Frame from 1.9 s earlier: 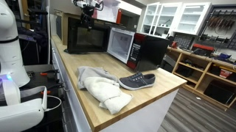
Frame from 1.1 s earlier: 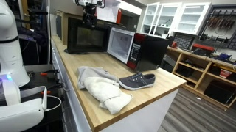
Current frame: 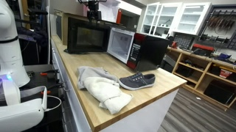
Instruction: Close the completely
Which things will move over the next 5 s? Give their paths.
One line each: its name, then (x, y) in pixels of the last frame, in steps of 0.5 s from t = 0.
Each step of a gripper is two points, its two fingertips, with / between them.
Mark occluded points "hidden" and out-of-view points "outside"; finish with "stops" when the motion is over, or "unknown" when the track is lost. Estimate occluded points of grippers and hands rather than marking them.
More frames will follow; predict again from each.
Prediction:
red and black microwave door: (88, 37) (88, 37) (88, 37) (88, 37) (88, 37) (89, 37) (91, 38) (94, 39) (97, 41) (100, 42) (107, 43)
gripper: (98, 27)/(91, 26) (101, 21)/(95, 21) (100, 14)/(94, 13) (90, 16)/(85, 12) (84, 20)/(79, 16) (77, 23)/(71, 20) (81, 26)/(73, 25) (83, 27)/(75, 28) (88, 28)/(81, 32) (89, 29)/(86, 31) (92, 31)/(92, 31)

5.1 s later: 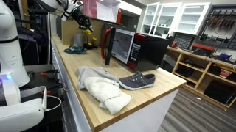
red and black microwave door: (108, 44) (110, 44) (110, 44) (111, 44) (112, 44) (113, 44) (115, 45) (116, 45) stops
gripper: (93, 32)/(93, 32) (97, 33)/(97, 33) (99, 33)/(99, 33) (107, 32)/(107, 32) (111, 36)/(111, 36) (112, 32)/(112, 33) (119, 33)/(119, 33) (122, 33)/(122, 33) (124, 33)/(124, 33) (122, 39)/(122, 39) (121, 43)/(116, 47)

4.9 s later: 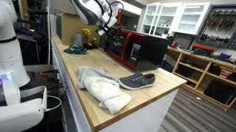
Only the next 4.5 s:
gripper: (122, 41)/(118, 45) (116, 50)/(107, 53) (104, 54)/(97, 53) (101, 47)/(97, 44) (104, 24)/(101, 22) (101, 15)/(99, 15) (103, 15)/(99, 17) (103, 16)/(98, 18) stops

